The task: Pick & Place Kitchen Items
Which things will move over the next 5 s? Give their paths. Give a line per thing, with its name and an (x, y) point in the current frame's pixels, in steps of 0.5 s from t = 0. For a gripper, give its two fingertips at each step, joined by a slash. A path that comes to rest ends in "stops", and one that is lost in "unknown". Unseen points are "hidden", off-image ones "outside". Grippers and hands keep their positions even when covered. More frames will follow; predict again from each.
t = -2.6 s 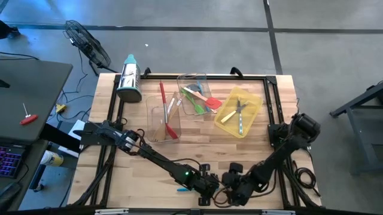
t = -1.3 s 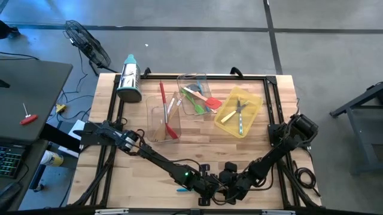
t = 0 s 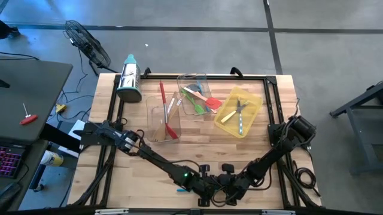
blue silicone spatula: (199, 189) (199, 188) (203, 188) (213, 181) (219, 149) (215, 110) (210, 94) (205, 92) (200, 92) (196, 94) (195, 96)
robot's left gripper: (206, 187)/(206, 187) (207, 184)/(207, 189) (210, 182)/(210, 190) (217, 173)/(218, 182) (197, 173)/(200, 184) (186, 168)/(191, 178) (180, 158)/(186, 167) (167, 140)/(173, 149) (150, 118)/(156, 127) (150, 122)/(154, 131) (151, 125)/(155, 134)
robot's right gripper: (216, 188)/(215, 187) (216, 188)/(216, 188) (218, 190)/(218, 190) (228, 184)/(228, 184) (235, 157)/(235, 157) (231, 117)/(231, 117) (227, 100)/(227, 100) (221, 93)/(221, 93) (212, 94)/(212, 94) (207, 96)/(207, 96) (202, 100)/(203, 97)

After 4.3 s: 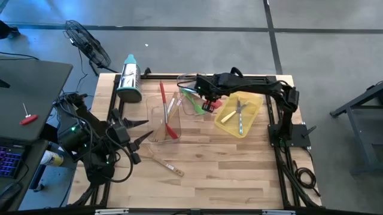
wooden spoon with white label: (157, 159) (157, 159) (157, 159) (157, 159) (157, 159) (157, 159) (157, 159) (157, 159) (157, 159) (157, 159) (166, 167)
robot's left gripper: (149, 120)/(154, 130) (150, 123)/(154, 132) (151, 129)/(155, 139) (144, 156)/(145, 165) (134, 155)/(137, 162) (132, 157)/(133, 159) (132, 156)/(132, 156) (136, 155)/(136, 155) (139, 153)/(139, 153) (141, 149)/(141, 149) (142, 155)/(142, 155)
robot's right gripper: (210, 96)/(210, 96) (205, 97)/(205, 96) (197, 104)/(199, 96) (193, 105)/(194, 95) (205, 145)/(200, 136) (209, 162)/(203, 154) (210, 167)/(210, 167) (205, 185)/(205, 185) (206, 192)/(206, 192) stops

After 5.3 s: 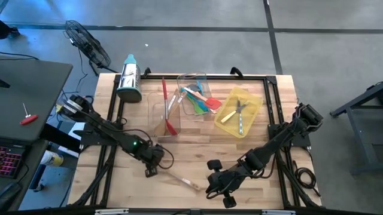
wooden spoon with white label: (174, 174) (184, 176) (189, 175) (193, 175) stops
robot's left gripper: (153, 163)/(153, 163) (163, 168)/(163, 168) (163, 166)/(163, 166) (166, 168)/(166, 168) stops
robot's right gripper: (207, 192)/(207, 192) (207, 187)/(206, 185) (213, 186)/(212, 176) (224, 187)/(226, 177) (225, 183)/(226, 174) (219, 183)/(220, 174) (217, 186)/(219, 176) (216, 183)/(218, 173) stops

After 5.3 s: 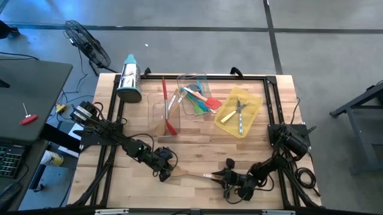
wooden spoon with white label: (194, 174) (194, 174) (193, 174) (192, 178) (192, 181) (194, 183) (196, 185) (197, 187) (193, 188) (187, 190) (182, 187)
robot's left gripper: (167, 167)/(167, 167) (168, 167)/(168, 167) (173, 169)/(173, 170) (182, 171)/(181, 173) (181, 172)/(179, 174) (180, 171)/(178, 173) (171, 163)/(170, 165) (176, 159)/(171, 169) (178, 160)/(173, 169) (181, 173)/(179, 180) (183, 180)/(181, 187)
robot's right gripper: (214, 178)/(214, 174) (213, 177)/(214, 174) (213, 178)/(213, 175) (213, 183)/(213, 179) (214, 184)/(214, 180) (215, 179)/(215, 175) (222, 185)/(222, 181) (223, 187)/(223, 182) (219, 187)/(219, 182) (210, 184)/(209, 180) (207, 184)/(206, 180)

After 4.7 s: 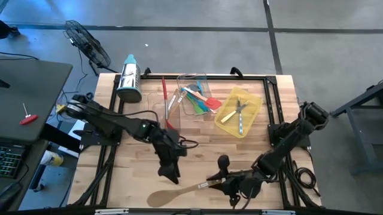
wooden spoon with white label: (185, 191) (181, 184) (178, 177) (179, 176) (180, 174) (182, 171) (181, 159) (168, 118) (166, 111) (165, 105) (162, 105)
robot's left gripper: (180, 178)/(178, 184) (183, 180)/(181, 187) (187, 178)/(184, 186) (189, 178)/(188, 185) (189, 181)/(189, 182) (190, 179)/(190, 179) (192, 169)/(192, 169) (182, 123)/(182, 124) (169, 105)/(170, 105) stops
robot's right gripper: (208, 185)/(207, 181) (205, 181)/(204, 177) (202, 174)/(201, 170) (203, 174)/(202, 170) (203, 174)/(202, 170) (203, 179)/(201, 165) (214, 177)/(219, 162) (224, 171)/(233, 156) (222, 173)/(230, 158) (220, 171)/(227, 157) (214, 168)/(221, 154)

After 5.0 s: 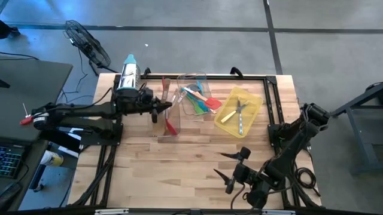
wooden spoon with white label: (162, 105) (160, 107) (158, 109) (156, 111) stops
robot's left gripper: (172, 104)/(172, 104) (169, 108)/(169, 108) (165, 111)/(165, 112) (165, 113)/(165, 113) (164, 111)/(165, 113) (163, 109)/(165, 114) (164, 104)/(167, 108) (170, 107)/(169, 113) (166, 117)/(166, 117) (150, 120)/(150, 120) (143, 122)/(143, 122)
robot's right gripper: (214, 168)/(221, 154) (212, 166)/(218, 152) (212, 166)/(219, 152) (210, 164)/(216, 151) (209, 164)/(215, 150) (208, 163)/(213, 149) (208, 162)/(213, 149) (207, 160)/(212, 147) (213, 147)/(214, 144) (232, 134)/(232, 134) (237, 133)/(237, 133)

